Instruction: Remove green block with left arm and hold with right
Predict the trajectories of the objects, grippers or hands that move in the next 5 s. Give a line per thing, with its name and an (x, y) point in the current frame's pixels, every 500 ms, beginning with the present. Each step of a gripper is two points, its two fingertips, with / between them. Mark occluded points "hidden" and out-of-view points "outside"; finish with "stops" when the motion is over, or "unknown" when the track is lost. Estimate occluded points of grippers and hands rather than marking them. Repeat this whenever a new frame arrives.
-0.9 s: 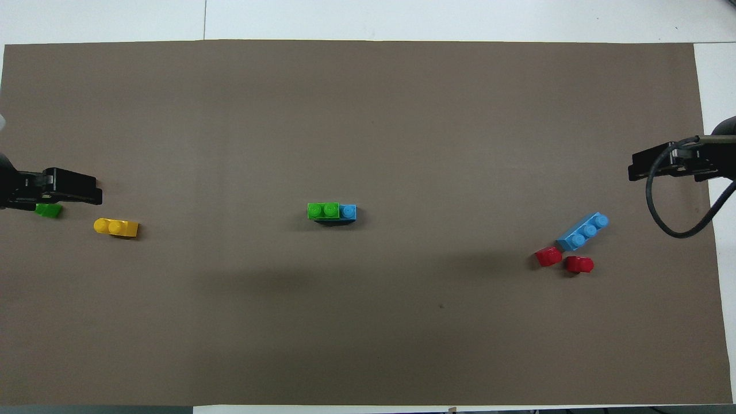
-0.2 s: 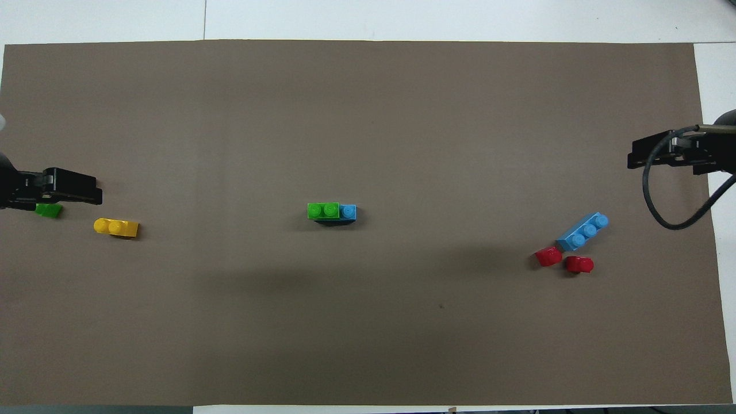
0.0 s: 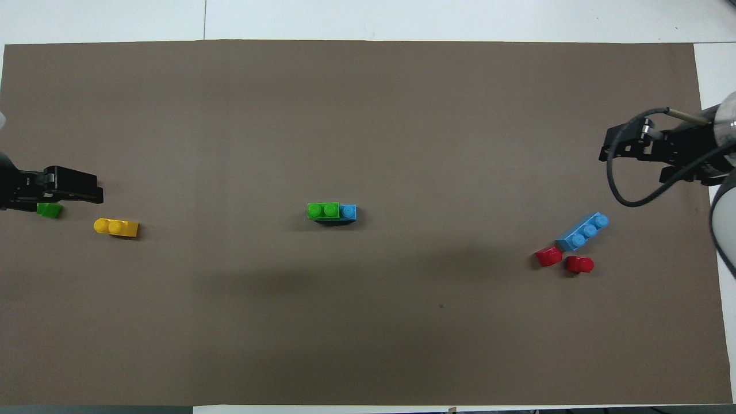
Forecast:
robot's left gripper: (95, 194)/(33, 202) (126, 175)/(71, 207) (219, 179)/(187, 228) (269, 194)/(258, 245) (286, 188)/(290, 234) (294, 180)/(301, 224) (303, 180)/(312, 222) (306, 182)/(315, 224) (308, 185)/(315, 223) (318, 201)/(320, 216) (312, 196)/(313, 212)
robot's right gripper: (663, 174)/(605, 155) (537, 195)/(505, 151) (450, 209)/(439, 161) (409, 218)/(402, 174) (378, 229)/(373, 187) (361, 231)/(356, 191) (353, 231)/(350, 191) (346, 220)/(345, 205) (346, 220)/(345, 205) (350, 215)/(349, 201) (349, 214)/(348, 200)

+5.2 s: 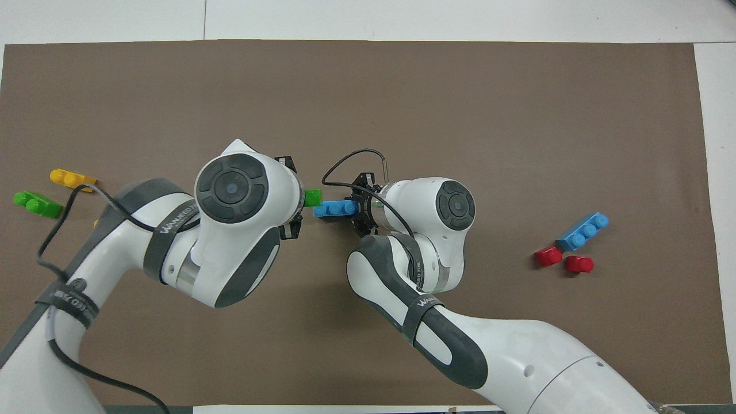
green block: (305, 198) (240, 192) (132, 183) (106, 169) (120, 163) (135, 159) stops
blue block: (336, 209) (362, 180) (496, 150) (551, 173) (541, 181) stops
robot's left gripper: (292, 189)/(294, 205) (227, 180)/(226, 198) (121, 171)/(115, 189) (97, 154)/(91, 170) (116, 151)/(111, 165) (130, 149)/(125, 163) (131, 143)/(126, 161) (129, 128)/(116, 166) (104, 125)/(70, 159) (77, 157)/(20, 176) (78, 187)/(16, 198)
robot's right gripper: (349, 214)/(348, 199) (377, 183)/(375, 167) (518, 152)/(515, 136) (558, 181)/(555, 166) (549, 188)/(545, 172) (561, 190)/(553, 151) (579, 171)/(548, 135) (640, 164)/(585, 151) (674, 159)/(613, 159) (698, 165)/(635, 166) (697, 167)/(634, 168)

